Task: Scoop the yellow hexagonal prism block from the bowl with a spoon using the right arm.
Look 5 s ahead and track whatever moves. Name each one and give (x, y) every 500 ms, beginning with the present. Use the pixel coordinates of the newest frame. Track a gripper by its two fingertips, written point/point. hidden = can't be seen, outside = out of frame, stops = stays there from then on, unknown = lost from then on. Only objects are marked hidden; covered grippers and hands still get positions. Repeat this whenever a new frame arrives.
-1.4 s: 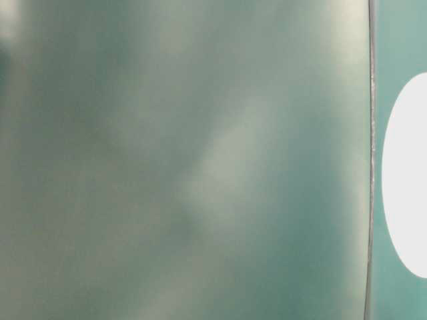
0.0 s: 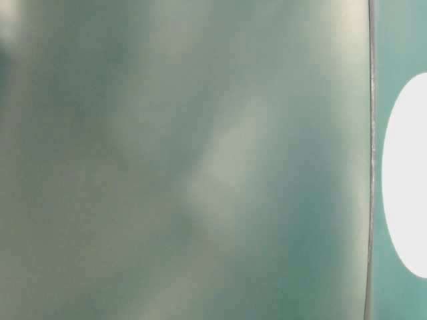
red plastic spoon: hidden hidden hidden hidden hidden hidden hidden hidden hidden (424, 39) (393, 50)

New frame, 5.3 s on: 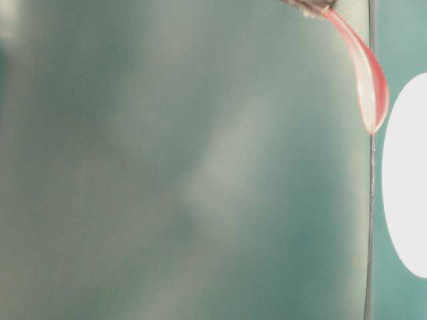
red plastic spoon: (360, 61) (376, 84) (390, 102) (400, 101) (412, 95) (420, 96) (418, 117) (412, 140) (405, 162) (398, 177) (392, 181)
black robot gripper: (330, 7)/(324, 13) (345, 43)/(339, 49) (360, 74)/(356, 81) (379, 86)/(375, 91) (397, 84)/(393, 89) (414, 87)/(410, 92) (412, 108)/(409, 114) (401, 126)/(398, 132) (391, 144)/(387, 150) (381, 155)/(377, 161) (374, 157)/(369, 162)

